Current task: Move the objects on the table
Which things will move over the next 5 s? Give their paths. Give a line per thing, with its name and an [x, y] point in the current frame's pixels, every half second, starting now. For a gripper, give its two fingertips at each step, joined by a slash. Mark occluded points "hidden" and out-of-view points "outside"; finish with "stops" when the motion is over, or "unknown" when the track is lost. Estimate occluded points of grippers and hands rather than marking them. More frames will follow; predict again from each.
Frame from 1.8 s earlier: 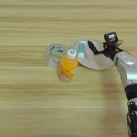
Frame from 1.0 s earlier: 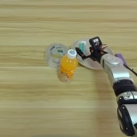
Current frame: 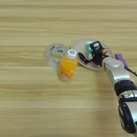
green and white glue stick: [90, 51] [87, 51] [85, 50] [87, 48] [94, 44] [117, 41] [135, 50] [132, 56] [130, 61] [129, 61] [127, 61]
purple rectangular block: [121, 61] [121, 61] [121, 61] [121, 61] [121, 61] [121, 61] [121, 61] [121, 61] [120, 61] [118, 60] [115, 60]
black two-finger gripper: [78, 52]/[94, 46] [80, 52]/[92, 47] [81, 52]/[90, 48] [84, 50]/[92, 46] [91, 46]/[99, 43] [113, 43]/[121, 42] [130, 51]/[136, 50] [127, 56]/[136, 55] [125, 60]/[135, 59] [122, 59]/[136, 57] [119, 58]/[136, 55]

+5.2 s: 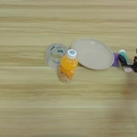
round beige plate: [93, 54] [93, 54] [93, 54] [93, 54] [93, 54] [94, 59] [95, 63] [96, 64] stops
black two-finger gripper: [119, 55]/[136, 52] [117, 47]/[136, 44] [98, 40]/[116, 37] [81, 50]/[98, 44] [76, 54]/[92, 48] [75, 60]/[91, 53] [77, 61]/[94, 54] [84, 53]/[103, 46] [91, 39]/[111, 32] [82, 39]/[101, 29] [71, 46]/[89, 33]

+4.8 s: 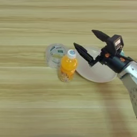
green and white glue stick: [123, 60] [123, 60] [123, 60] [123, 60] [123, 60] [123, 60] [129, 61] [136, 62] [136, 62] [136, 61] [130, 61]
round beige plate: [96, 64] [96, 64] [96, 64] [96, 64] [96, 64] [96, 64] [98, 63] stops
orange juice bottle: [68, 66] [68, 66] [68, 66] [69, 66] [69, 65] [70, 64] [78, 54] [98, 43] hidden hidden hidden
black two-finger gripper: [74, 43]/[92, 30] [67, 51]/[85, 38] [61, 59]/[78, 46] [57, 64]/[73, 51] [58, 64]/[74, 51] [59, 63]/[74, 52] [66, 53]/[82, 44] [85, 40]/[103, 34] outside outside outside

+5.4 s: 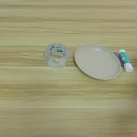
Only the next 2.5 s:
green and white glue stick: [126, 61] [125, 61] [124, 61] [123, 60] [121, 60] [120, 60]
purple rectangular block: [117, 60] [117, 60] [117, 60] [116, 59] [115, 59] [113, 59]
round beige plate: [98, 62] [98, 62] [97, 62] [96, 62] [95, 62] [94, 62]
black two-finger gripper: outside [132, 45]/[136, 43] [130, 45]/[136, 43] [128, 44]/[136, 42] [127, 44]/[136, 42] [126, 44]/[136, 42]

